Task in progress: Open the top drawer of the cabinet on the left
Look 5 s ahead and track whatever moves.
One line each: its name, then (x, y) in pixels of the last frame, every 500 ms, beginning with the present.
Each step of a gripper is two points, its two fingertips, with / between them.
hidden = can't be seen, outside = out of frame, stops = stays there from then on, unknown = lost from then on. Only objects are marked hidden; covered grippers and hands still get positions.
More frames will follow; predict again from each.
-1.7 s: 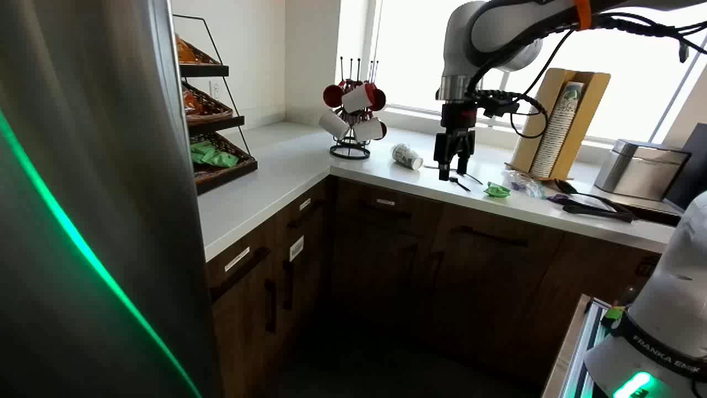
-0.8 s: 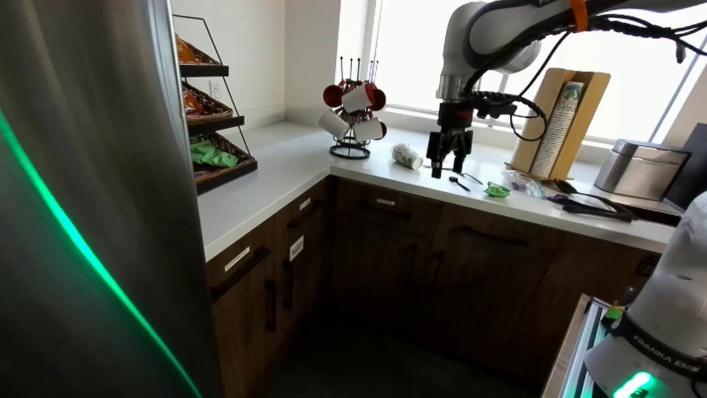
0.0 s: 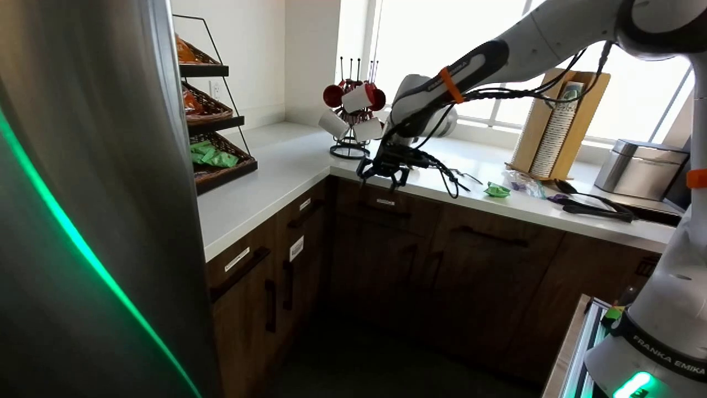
gripper: (389, 195)/(363, 189) (364, 190)/(339, 181) (363, 190)/(339, 181) (354, 198)/(331, 187) (344, 210)/(322, 197) (336, 216)/(316, 203) (332, 220)/(312, 206) (326, 221)/(308, 206) (325, 227)/(307, 212) (329, 226)/(311, 212) (336, 224)/(318, 211)

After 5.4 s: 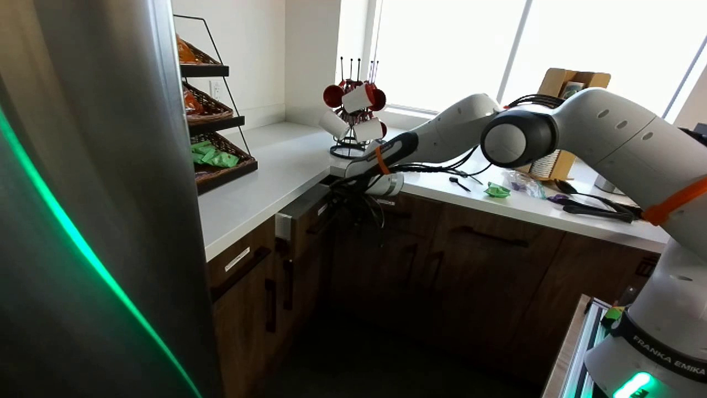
gripper: (350, 226)/(332, 213) (362, 223)/(344, 209) (371, 199)/(350, 185) (368, 183)/(347, 174) (365, 183)/(344, 176) (342, 185)/(331, 186) (316, 186)/(316, 186) (310, 195)/(310, 195) (313, 206)/(313, 206) (322, 208)/(322, 208) (330, 208)/(330, 208)

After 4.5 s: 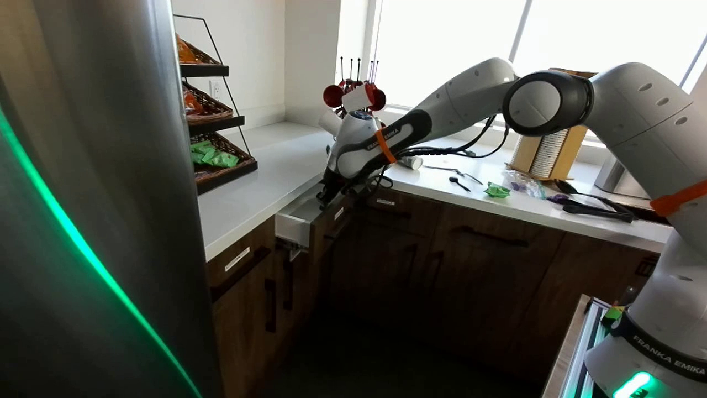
gripper: (323, 208)/(322, 208) (330, 208)/(330, 208) (330, 207)/(330, 207) (332, 203)/(332, 203) (337, 190)/(337, 190) (360, 180)/(360, 180) (382, 190)/(382, 190) (389, 194)/(388, 194) (394, 200)/(393, 200) stops

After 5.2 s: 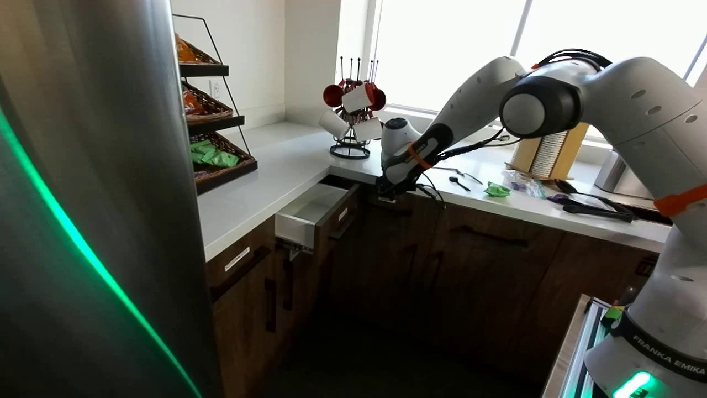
gripper: (392, 198)/(392, 198) (372, 181)/(372, 181) (356, 181)/(356, 181) (351, 182)/(351, 182) (331, 192)/(331, 192) (326, 201)/(326, 201) (331, 206)/(331, 206) (336, 204)/(336, 204) (345, 201)/(344, 201) (336, 192)/(336, 192) (332, 206)/(331, 207)

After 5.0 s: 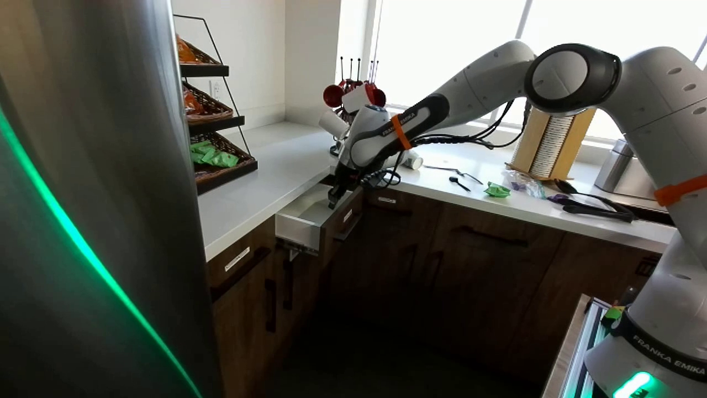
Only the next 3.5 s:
wood-fronted white drawer: (320, 221) (321, 221) (328, 224) (337, 227) (344, 229) stops
gripper: (332, 206)/(331, 207) (336, 210)/(335, 210) (351, 215)/(351, 215) (371, 220)/(371, 220) (391, 224)/(391, 224) (395, 212)/(395, 212) (379, 169)/(372, 171) (386, 149)/(365, 151)

